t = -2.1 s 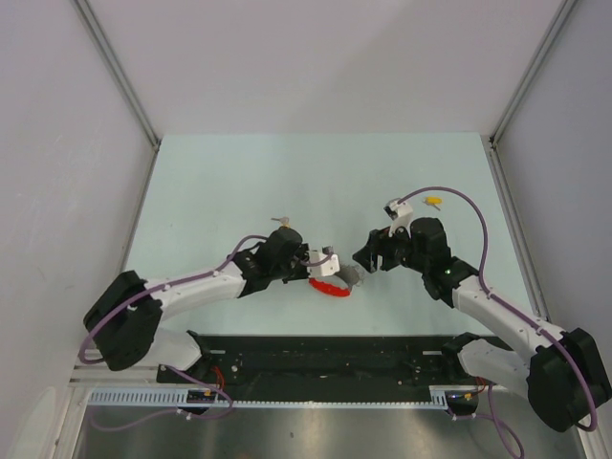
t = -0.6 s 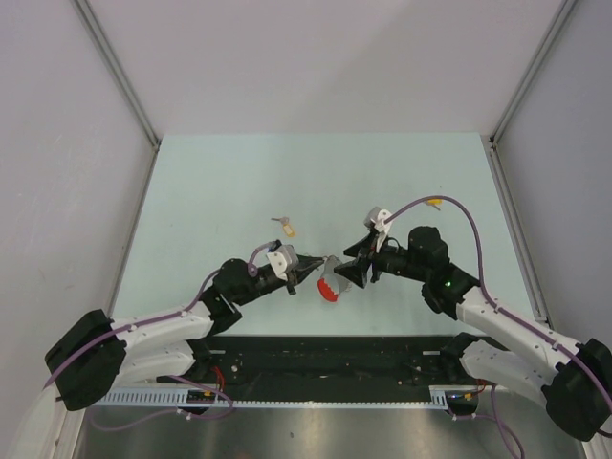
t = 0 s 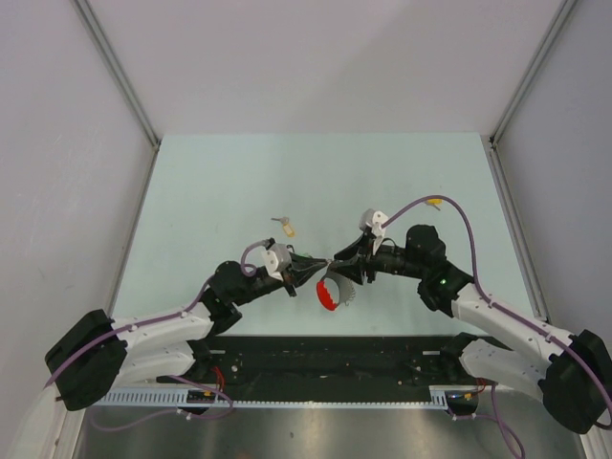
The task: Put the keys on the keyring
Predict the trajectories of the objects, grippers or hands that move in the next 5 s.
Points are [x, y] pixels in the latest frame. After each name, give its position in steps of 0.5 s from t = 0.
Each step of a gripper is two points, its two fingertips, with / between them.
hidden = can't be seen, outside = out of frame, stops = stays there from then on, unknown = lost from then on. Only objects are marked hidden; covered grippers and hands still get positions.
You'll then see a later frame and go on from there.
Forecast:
metal keyring holder with red handle: [335, 289] [334, 291] [331, 296] [333, 305] [337, 307] [340, 309] [342, 310] [343, 312] [345, 313] [337, 299] [325, 290]
robot's left gripper: [327, 262]/[327, 262] [329, 265]/[329, 265] [330, 266]/[330, 266] [326, 264]/[329, 272] [324, 266]/[328, 281] [331, 273]/[333, 283] [331, 279]/[331, 282] [333, 279]/[333, 282] [334, 282]/[334, 282] [325, 273]/[325, 273] [323, 265]/[323, 265]
robot's right gripper: [330, 267]/[334, 256] [330, 269]/[332, 260] [331, 266]/[332, 264] [332, 269]/[332, 269] [333, 274]/[333, 274] [334, 276]/[334, 276] [334, 277]/[334, 277] [334, 279]/[334, 279] [334, 280]/[334, 280] [339, 270]/[347, 245] [328, 268]/[338, 247]

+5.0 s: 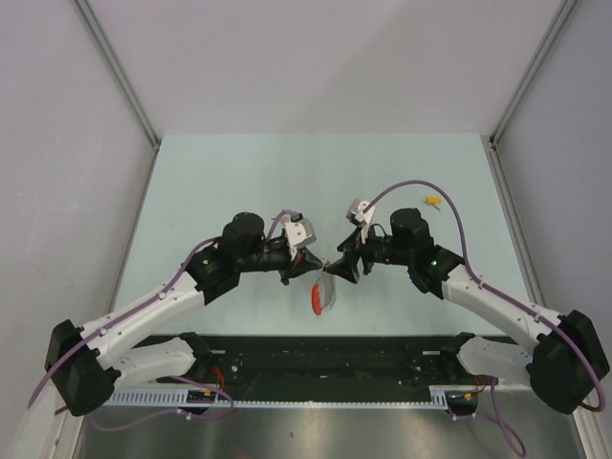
metal keyring holder with red handle: [324, 290] [331, 284] [327, 277] [327, 269] [325, 272] [323, 272] [323, 272] stops
robot's left gripper: [323, 265]/[323, 265] [324, 265]/[324, 265] [321, 255]/[321, 255] [318, 252]/[318, 252] [317, 253]/[317, 253] stops
robot's right gripper: [328, 267]/[338, 248] [336, 253]/[351, 238] [376, 210]/[403, 204] [413, 192]/[431, 193] [421, 193]/[429, 192] [423, 195]/[428, 194] [423, 200]/[429, 199] [426, 200]/[430, 200] [426, 198]/[430, 198] [428, 198]/[428, 198] [404, 218]/[404, 218]

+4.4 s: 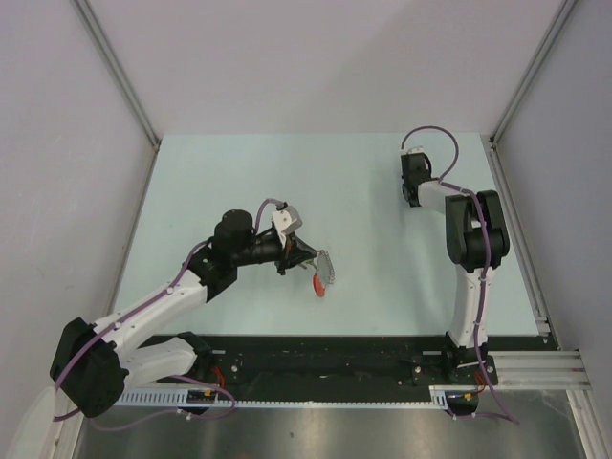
metal keyring holder with red handle: [323, 273] [319, 272] [314, 273] [301, 285] stops
robot's left gripper: [316, 253]/[316, 253] [315, 251]/[315, 251] [305, 255]/[305, 255] [293, 268]/[293, 268] stops
robot's right gripper: [428, 198]/[428, 198] [412, 213]/[412, 213] [367, 259]/[367, 259] [361, 275]/[361, 275] [353, 275]/[362, 271] [361, 276]/[368, 267] [364, 280]/[367, 271] [364, 282]/[367, 274] stops

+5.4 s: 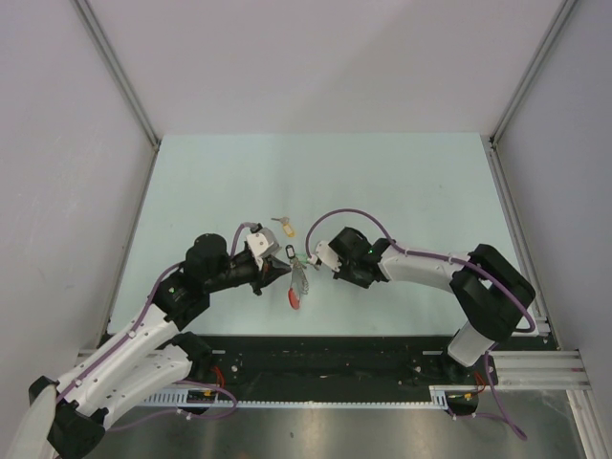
metal keyring holder with red handle: [298, 284] [301, 285] [309, 285] [318, 281] [328, 288] stops
key with bright yellow tag: hidden hidden [345, 255] [340, 265] [335, 267] stops
robot's left gripper: [290, 268]/[290, 268] [292, 270]/[292, 270] [304, 265]/[304, 265] [314, 265]/[314, 265] [321, 268]/[321, 268] stops
robot's right gripper: [361, 276]/[361, 276] [350, 255]/[350, 255] [344, 248]/[344, 248] [338, 264]/[338, 264] [337, 262]/[337, 262] [336, 266]/[336, 266] stops

